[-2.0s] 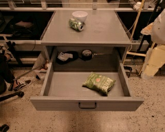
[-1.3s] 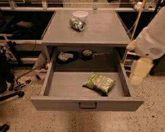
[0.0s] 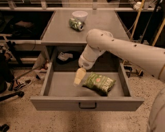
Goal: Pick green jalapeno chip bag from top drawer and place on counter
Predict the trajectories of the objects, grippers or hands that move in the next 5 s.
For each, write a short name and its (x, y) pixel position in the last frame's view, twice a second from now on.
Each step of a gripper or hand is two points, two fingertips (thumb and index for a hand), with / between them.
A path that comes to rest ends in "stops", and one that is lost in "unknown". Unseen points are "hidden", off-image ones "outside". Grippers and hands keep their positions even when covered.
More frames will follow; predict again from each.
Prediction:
green jalapeno chip bag: (99, 83) (99, 83) (99, 83) (99, 83) (99, 83) (99, 83) (99, 84) (100, 82) (102, 80) (112, 64) (122, 48)
robot gripper: (76, 85)/(81, 63) (80, 82)/(87, 62) (84, 80)/(91, 62) (87, 79)/(95, 61) (87, 82)/(96, 65) (89, 85)/(97, 73) (89, 84)/(96, 75) (92, 81)/(95, 77) (95, 78)/(97, 75) (103, 61)/(105, 58) (111, 44)/(112, 40)

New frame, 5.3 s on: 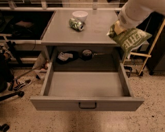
green jalapeno chip bag: (128, 37) (131, 33) (125, 24) (111, 12) (107, 7) (109, 7) (112, 9) (107, 16) (102, 24) (98, 29) (98, 29)
robot gripper: (116, 33)/(117, 29) (119, 29)/(119, 25) (114, 20)/(115, 16) (102, 9)/(103, 6) (99, 4)/(100, 1) (102, 3)/(104, 1) (105, 4)/(106, 1) (100, 12)/(101, 10) (95, 21)/(96, 18) (92, 26)/(93, 23) (92, 27)/(93, 23)
human hand: outside outside (3, 56)/(9, 56) (4, 63)/(12, 66) (6, 75)/(13, 79) (8, 84)/(13, 89) outside outside outside outside outside

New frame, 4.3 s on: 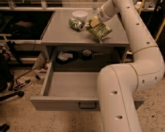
green jalapeno chip bag: (98, 29) (98, 29) (98, 29) (97, 31) (97, 33) stops
robot gripper: (92, 26)/(93, 23) (92, 26)/(93, 23) (91, 27)/(93, 24) (90, 27)/(92, 22) (86, 28)/(92, 19) (85, 26)/(93, 13) (89, 17)/(97, 3) (92, 9)/(99, 0) outside outside outside

